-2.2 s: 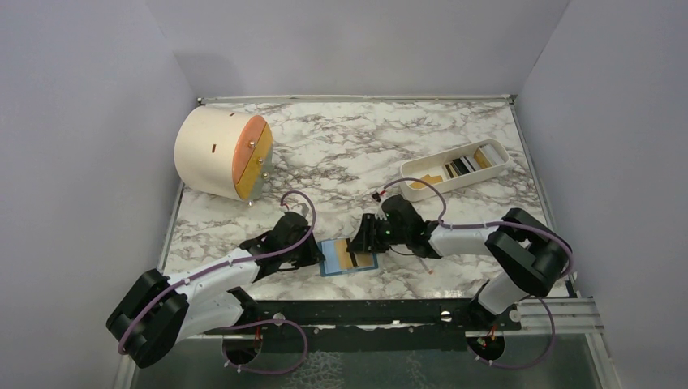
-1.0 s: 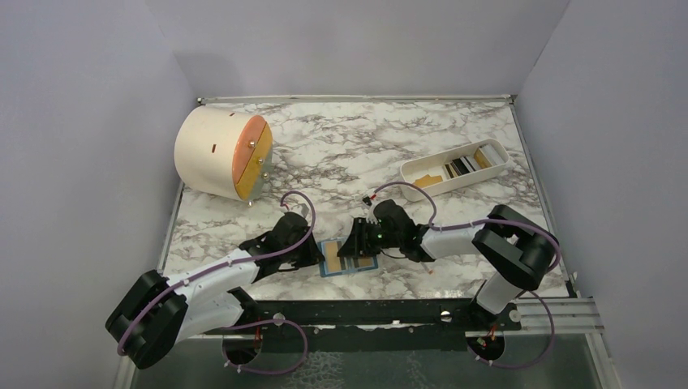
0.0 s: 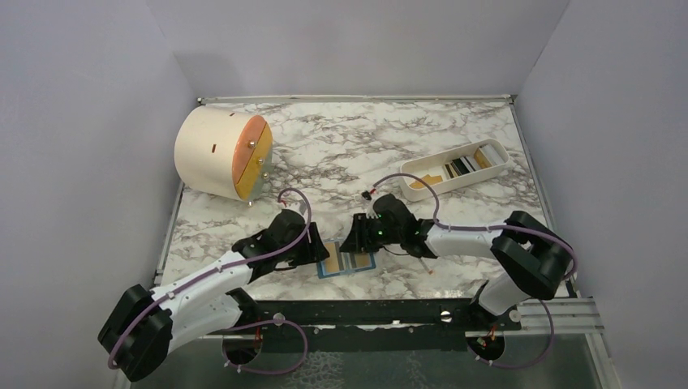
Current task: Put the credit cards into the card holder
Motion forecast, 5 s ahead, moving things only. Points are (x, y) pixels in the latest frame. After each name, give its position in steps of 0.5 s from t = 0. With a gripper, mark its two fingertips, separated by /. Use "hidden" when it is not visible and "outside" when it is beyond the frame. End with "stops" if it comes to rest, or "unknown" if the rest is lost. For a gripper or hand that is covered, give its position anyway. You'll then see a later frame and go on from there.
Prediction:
gold credit card: (483, 158) (483, 158) (483, 158) hidden hidden (483, 158) (483, 158) (484, 158) (483, 155) (466, 150) (403, 185)
robot's left gripper: (313, 256)/(328, 253) (308, 234)/(335, 232) (304, 222)/(332, 227) (299, 220)/(327, 225) (295, 220)/(325, 225) (294, 221)/(323, 224) (293, 220)/(322, 224) (293, 220)/(322, 224) (294, 220)/(321, 223) (301, 224)/(326, 226) (323, 226)/(340, 227)
robot's right gripper: (341, 249)/(348, 248) (362, 188)/(378, 182) (444, 154)/(463, 150) (474, 151)/(491, 145) (483, 156)/(495, 151) (483, 156)/(495, 151) (486, 156)/(491, 153) (488, 153)/(490, 152) (483, 152)/(484, 151) (467, 137)/(468, 136) (401, 189)/(402, 189)

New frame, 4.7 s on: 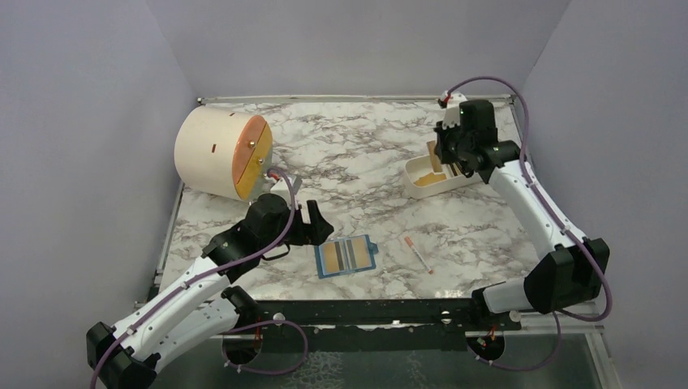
gold credit card: (436, 156) (381, 205) (362, 217) (354, 222) (340, 230) (333, 242) (334, 252) (337, 254) stops
robot's left gripper: (308, 226)/(332, 227) (333, 227)/(345, 227) (349, 223)/(356, 221) (351, 221)/(351, 221) (336, 233)/(336, 233) (330, 245)/(330, 245) (333, 253)/(333, 253) stops
robot's right gripper: (436, 151)/(438, 151) (387, 199)/(387, 199) (369, 209)/(369, 209) (364, 211)/(364, 211) (364, 205)/(372, 204) (362, 232)/(375, 229) (364, 243)/(376, 239) (371, 242)/(378, 240) (375, 243)/(378, 242) (376, 244)/(379, 243) (368, 239)/(376, 236)

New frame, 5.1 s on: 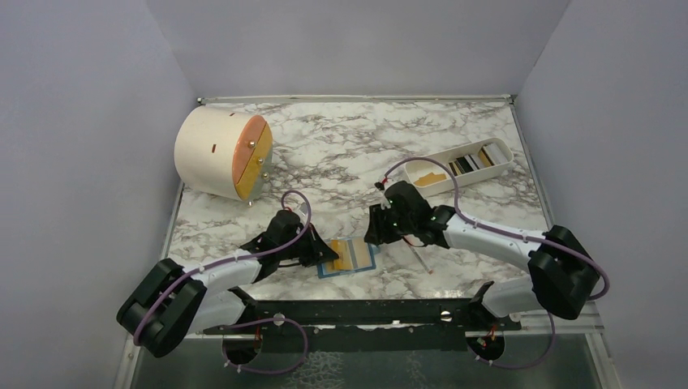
robot's left gripper: (338, 255)/(338, 255) (338, 256)/(338, 256) (338, 257)/(338, 257) (337, 256)/(337, 256) (338, 254)/(338, 254) (339, 254)/(339, 254) (340, 257)/(340, 257) (343, 256)/(343, 256) (333, 247)/(345, 243) (334, 250)/(347, 245) (343, 254)/(355, 249)
robot's right gripper: (365, 239)/(373, 237) (367, 250)/(372, 248) (369, 250)/(372, 250) (369, 251)/(373, 250) (370, 251)/(373, 251) (370, 253)/(372, 253) (371, 254)/(373, 254) (371, 257)/(373, 257) (373, 242)/(383, 241) (379, 249)/(382, 248) (378, 250)/(380, 249)

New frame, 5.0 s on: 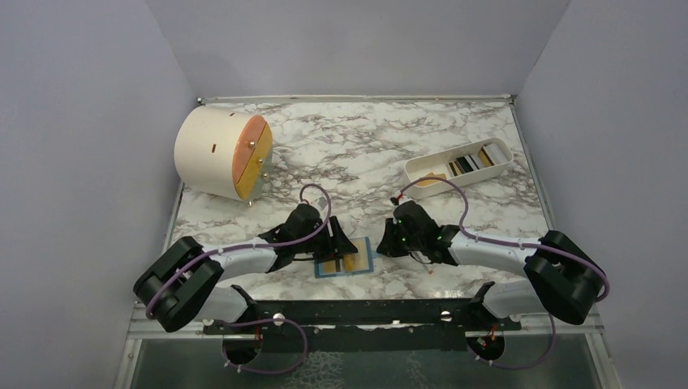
blue card holder: (343, 258) (346, 258) (343, 260) (343, 260) (349, 260) (359, 259) stops
gold credit card: (348, 256) (357, 257) (356, 258) (356, 258) (362, 258) (367, 257) (365, 258) hidden hidden hidden hidden
robot's left gripper: (344, 254)/(357, 249) (352, 255)/(364, 251) (339, 247)/(362, 244) (315, 255)/(341, 252) (318, 257)/(342, 252) (342, 252)/(357, 245) (352, 252)/(363, 247) (350, 254)/(363, 251) (349, 249)/(357, 248) stops

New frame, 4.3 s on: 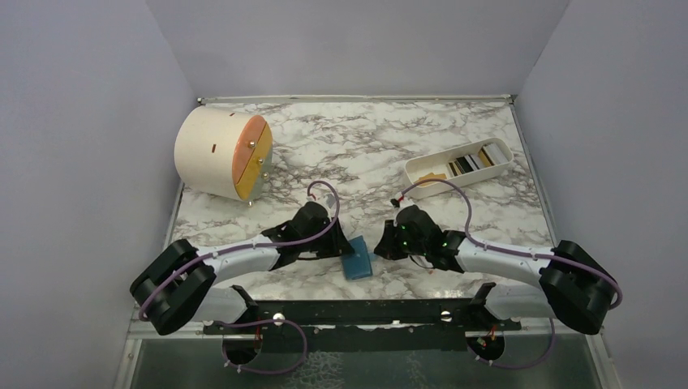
robot's right gripper: (375, 250)/(378, 250) (371, 251)/(375, 250) (363, 254)/(370, 253) (361, 254)/(367, 254) (367, 252)/(372, 252) (363, 254)/(367, 253) stops

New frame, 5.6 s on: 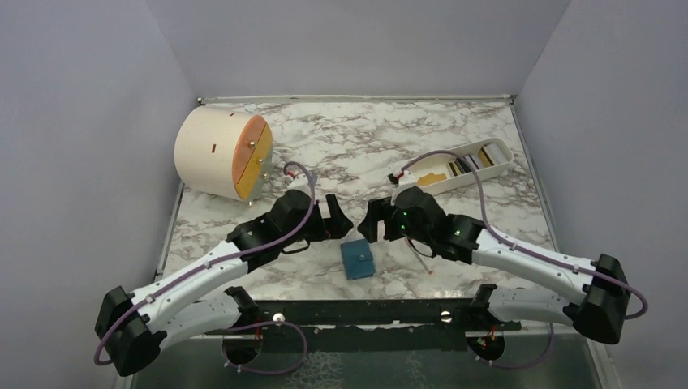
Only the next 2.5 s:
robot's left gripper: (324, 226)/(351, 224) (299, 198)/(329, 199) (292, 203)/(321, 204) stops
robot's right gripper: (359, 226)/(385, 220) (378, 202)/(407, 198) (383, 203)/(411, 201) (382, 204)/(411, 202) (383, 200)/(411, 197) (382, 208)/(410, 204)

